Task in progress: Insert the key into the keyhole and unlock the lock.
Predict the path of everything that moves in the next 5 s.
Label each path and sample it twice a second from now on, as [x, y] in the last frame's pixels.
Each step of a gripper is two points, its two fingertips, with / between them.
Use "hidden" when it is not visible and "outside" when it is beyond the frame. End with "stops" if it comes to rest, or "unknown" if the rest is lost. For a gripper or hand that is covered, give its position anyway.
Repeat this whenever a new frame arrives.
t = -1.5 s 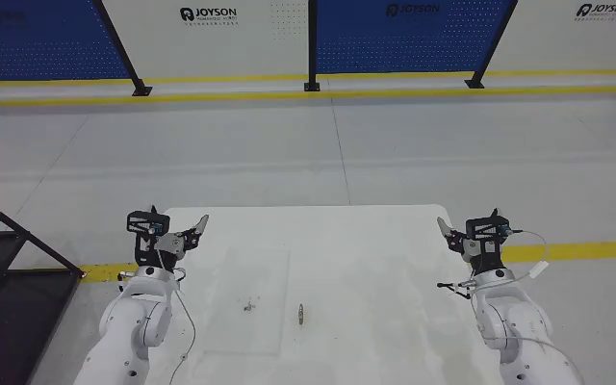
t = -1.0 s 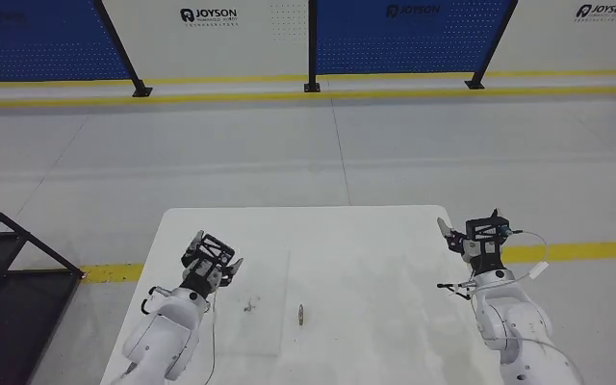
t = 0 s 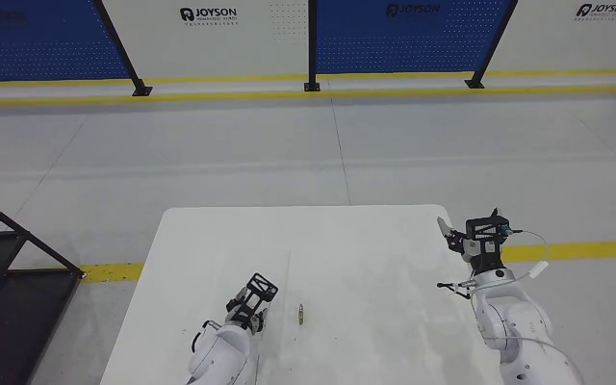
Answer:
robot's left gripper: [238, 291]/[268, 314] [241, 294]/[259, 308] [244, 298]/[257, 307] [250, 303]/[251, 303] [248, 300]/[248, 301] [252, 278]/[253, 278] [250, 265]/[250, 265] stops
robot's right gripper: [432, 221]/[493, 212] [432, 221]/[493, 212] [432, 220]/[493, 212] [432, 221]/[493, 212] [432, 221]/[493, 212] [432, 221]/[493, 212] [415, 235]/[474, 219] [308, 353]/[346, 302] [282, 349]/[321, 307] [288, 323]/[306, 307] [294, 311]/[295, 310]

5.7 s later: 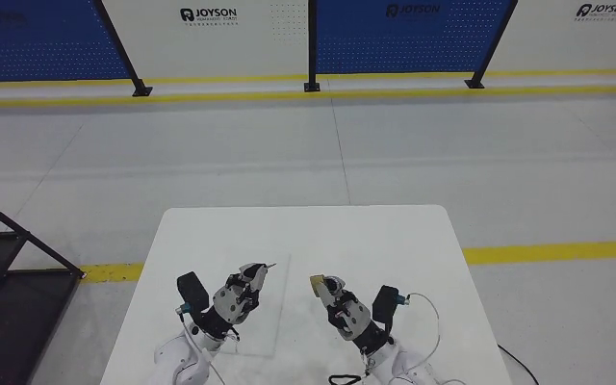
small silver key: [269, 267] [275, 267] [283, 269] [294, 275] [304, 281] [307, 285] stops
robot's left gripper: [266, 265]/[267, 265] [275, 266]/[276, 267] [272, 268]/[272, 269] [293, 277]/[293, 278] [300, 279]/[300, 280] [298, 282]/[298, 283] [301, 282]/[301, 283] [300, 282]/[300, 282] [301, 281]/[301, 283] [298, 276]/[297, 287] [302, 281]/[301, 286]

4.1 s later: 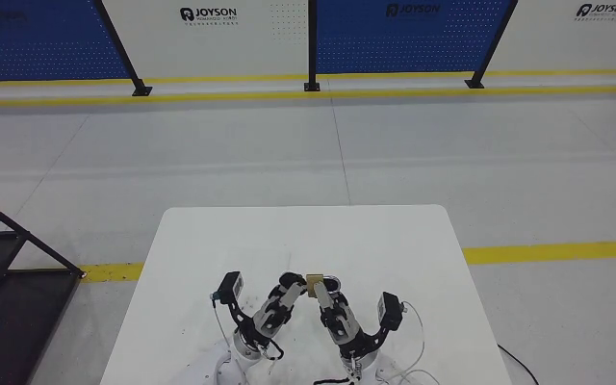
robot's left gripper: [301, 276]/[300, 287] [298, 278]/[298, 287] [302, 281]/[302, 286] [303, 283]/[303, 284] [307, 286]/[307, 286] [310, 288]/[311, 288] [306, 278]/[313, 296] [309, 288]/[310, 300] [311, 289]/[311, 297] [312, 294]/[312, 294] [314, 294]/[314, 294]

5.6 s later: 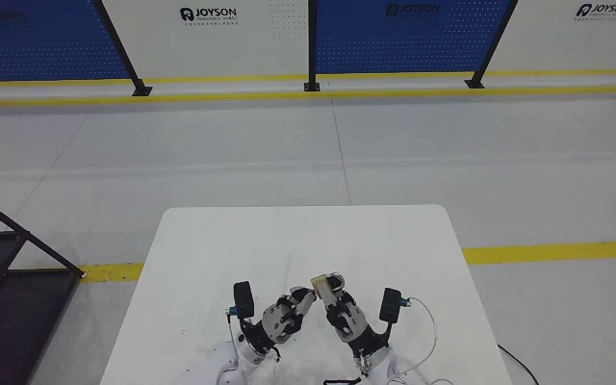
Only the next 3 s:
small silver key: [317, 289] [316, 288] [316, 288] [317, 287] [305, 282] [256, 332] [266, 323]
brass padlock: [326, 284] [325, 282] [325, 281] [327, 279] [313, 273] [257, 320] [266, 313]
robot's left gripper: [314, 292]/[315, 292] [313, 291]/[313, 292] [313, 290]/[314, 291] [314, 290]/[315, 291] [269, 272]/[302, 319] [184, 281]/[235, 315] [189, 279]/[239, 311]
robot's right gripper: [317, 282]/[318, 281] [318, 279]/[319, 278] [318, 277]/[319, 277] [319, 276]/[320, 275] [304, 271]/[305, 271] [249, 323]/[249, 322] [240, 326]/[270, 305]

